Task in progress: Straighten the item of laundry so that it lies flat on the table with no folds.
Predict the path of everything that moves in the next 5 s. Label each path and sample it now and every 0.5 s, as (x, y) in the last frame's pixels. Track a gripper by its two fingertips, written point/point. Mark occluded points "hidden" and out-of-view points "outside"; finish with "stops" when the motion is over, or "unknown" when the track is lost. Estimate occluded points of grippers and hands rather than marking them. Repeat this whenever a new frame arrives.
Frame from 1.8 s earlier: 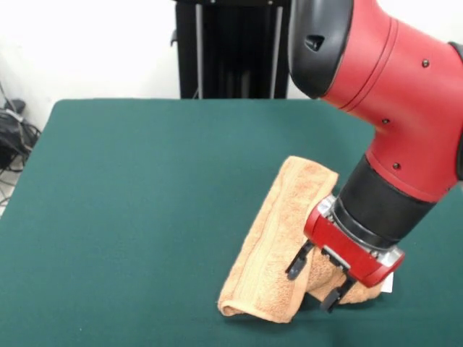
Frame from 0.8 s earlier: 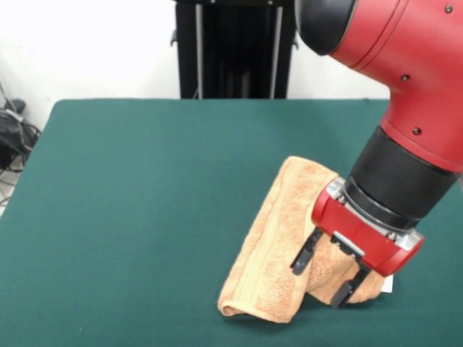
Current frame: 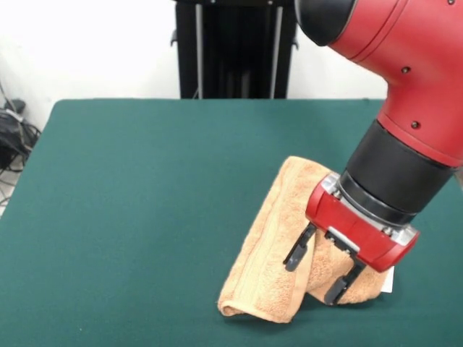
orange towel: (301, 249) (301, 249) (301, 249) (304, 248) (311, 246) (313, 246) (312, 246) (309, 246) (301, 246) (290, 248) (280, 250)
gripper: (325, 299)/(294, 274) (338, 305)/(308, 281) (345, 309)/(316, 287) (348, 302)/(320, 282) (369, 294)/(341, 274) (355, 289)/(329, 270) (352, 290)/(327, 270) (344, 289)/(319, 269) (334, 288)/(310, 268) (297, 293)/(273, 273) (197, 261)/(175, 239)

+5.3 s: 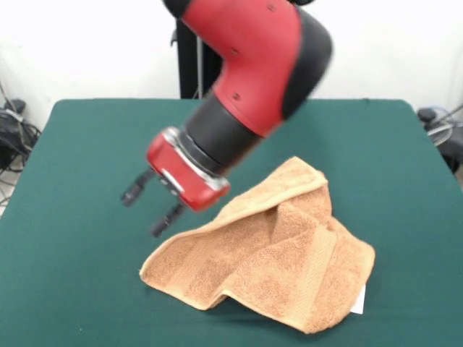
orange towel: (273, 252) (273, 252) (273, 252) (273, 252) (273, 252) (273, 252) (273, 252) (273, 252) (273, 252) (272, 256) (271, 269)
gripper: (147, 228)/(126, 205) (119, 209)/(98, 187) (145, 226)/(124, 206) (159, 228)/(137, 209) (171, 204)/(146, 186) (184, 190)/(158, 172) (220, 210)/(192, 194) (242, 232)/(215, 217) (258, 268)/(232, 253) (261, 316)/(234, 302) (269, 341)/(240, 326)

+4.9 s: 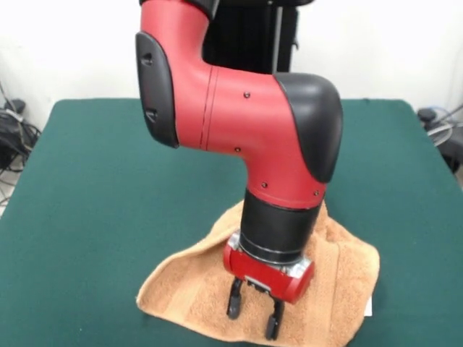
orange towel: (271, 266) (271, 282) (274, 284) (284, 281) stops
gripper: (266, 334)/(238, 319) outside outside (336, 311)/(304, 296) (374, 254)/(341, 239) (413, 228)/(375, 213) (431, 222)/(393, 207) (413, 233)/(378, 218) (389, 243)/(357, 227) (370, 250)/(340, 234) (350, 270)/(323, 254)

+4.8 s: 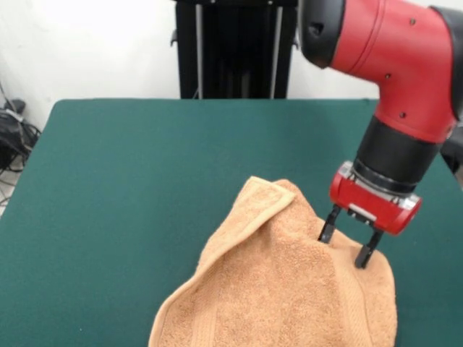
orange towel: (283, 281) (278, 285) (275, 288) (274, 288) (276, 290) (284, 292) (307, 295) (327, 291) (336, 286) (339, 283) (342, 280)
gripper: (357, 262)/(329, 246) (346, 284)/(319, 268) (337, 299)/(310, 283) (338, 301)/(312, 284) (341, 303)/(316, 286) (353, 306)/(328, 289) (395, 315)/(369, 298) (415, 308)/(388, 291) (416, 293)/(389, 278) (413, 287)/(387, 272) (410, 281)/(385, 266)

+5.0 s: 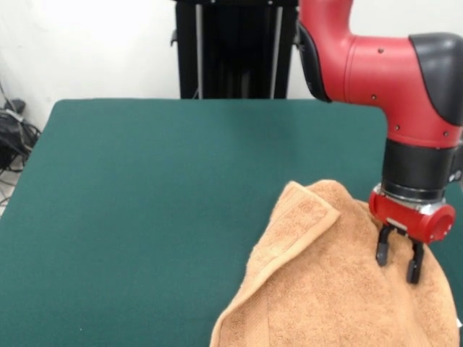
orange towel: (342, 280) (346, 275) (350, 268) (355, 258) (357, 247) (358, 243) (358, 244) (358, 246) stops
gripper: (410, 281)/(385, 266) (406, 269)/(383, 255) (402, 258)/(381, 245) (401, 243)/(380, 231) (397, 226)/(378, 214) (397, 223)/(377, 211) (400, 226)/(379, 214) (399, 234)/(376, 219) (404, 253)/(378, 236) (420, 251)/(391, 234) (450, 237)/(417, 220)

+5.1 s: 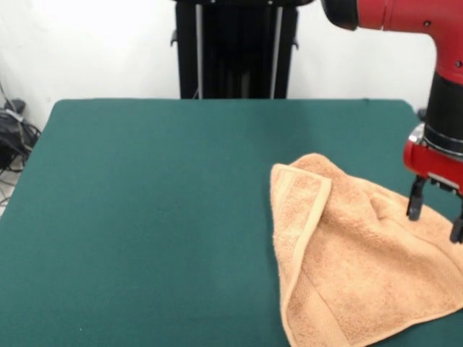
gripper: (453, 239)/(419, 222) (432, 251)/(398, 233) (392, 230)/(361, 210) (381, 230)/(349, 210) (361, 253)/(331, 232) (343, 269)/(315, 249) (342, 290)/(314, 270) (363, 288)/(337, 270) (394, 277)/(368, 260) (408, 271)/(381, 256) (406, 274)/(379, 259)

